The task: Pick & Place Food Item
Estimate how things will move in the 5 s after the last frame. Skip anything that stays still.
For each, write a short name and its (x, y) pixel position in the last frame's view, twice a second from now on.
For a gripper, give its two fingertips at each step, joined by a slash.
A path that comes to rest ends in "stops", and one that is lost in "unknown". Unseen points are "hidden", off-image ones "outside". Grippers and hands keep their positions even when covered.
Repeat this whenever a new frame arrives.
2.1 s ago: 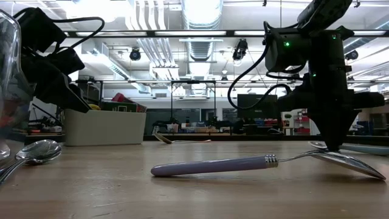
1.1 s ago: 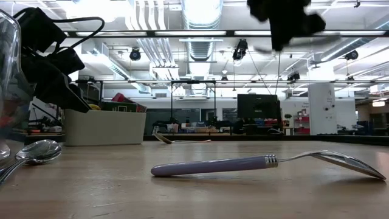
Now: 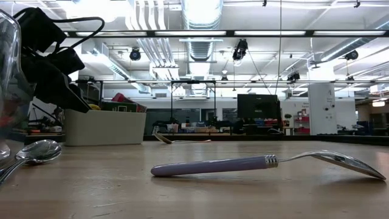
robot's right gripper: outside outside outside outside outside outside outside (289, 16)/(281, 25) (280, 98)/(271, 101) (287, 112)/(276, 117) (298, 137)/(287, 139)

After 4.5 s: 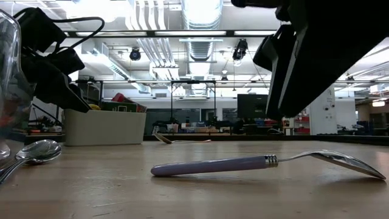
purple-handled spoon: (269, 164) (267, 163) (268, 163) (274, 162) (278, 161) (278, 161) hidden hidden hidden hidden hidden
robot's right gripper: (287, 112)/(276, 117) (298, 137)/(287, 139) (303, 166)/(292, 167) (298, 171)/(295, 171) (297, 172)/(294, 171) (297, 172)/(294, 172) (284, 134)/(281, 136) (268, 37)/(268, 43) outside outside outside

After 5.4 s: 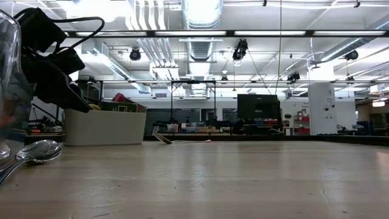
robot's right gripper: outside outside outside outside outside outside outside outside outside outside (236, 20)/(237, 23)

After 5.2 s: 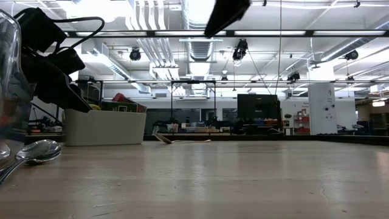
robot's right gripper: (206, 37)/(207, 38) (178, 99)/(179, 98) (170, 117)/(172, 117) (170, 119)/(175, 121) (166, 128)/(172, 129) (157, 126)/(163, 127) (150, 112)/(156, 111) (150, 93)/(156, 93) (169, 87)/(174, 88) (157, 122)/(163, 119) (154, 133)/(160, 130)

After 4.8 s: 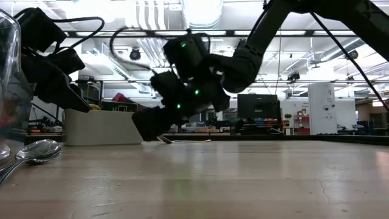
robot's right gripper: (156, 125)/(162, 122) (156, 134)/(162, 130) (158, 139)/(164, 137) (153, 144)/(156, 143) (159, 146)/(159, 146) (163, 139)/(163, 139) (163, 128)/(163, 128) (164, 129)/(164, 129) (161, 128)/(161, 128) (155, 114)/(155, 114) (154, 63)/(154, 64)

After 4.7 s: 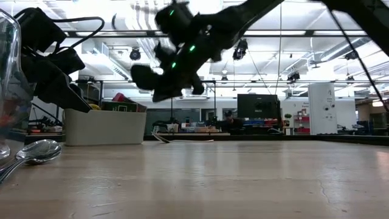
robot's left gripper: (96, 115)/(88, 111) (96, 115)/(88, 111) (96, 115)/(88, 111) (96, 115)/(88, 111) (95, 116)/(88, 111) (96, 115)/(87, 111) (95, 93)/(89, 84) (116, 66)/(122, 47) (158, 77)/(172, 63) (169, 90)/(189, 81) (171, 103)/(195, 102)
robot's right gripper: (155, 101)/(155, 101) (179, 43)/(179, 44) (246, 33)/(246, 33) (260, 32)/(260, 32) (257, 43)/(257, 43) (255, 51)/(255, 51) stops

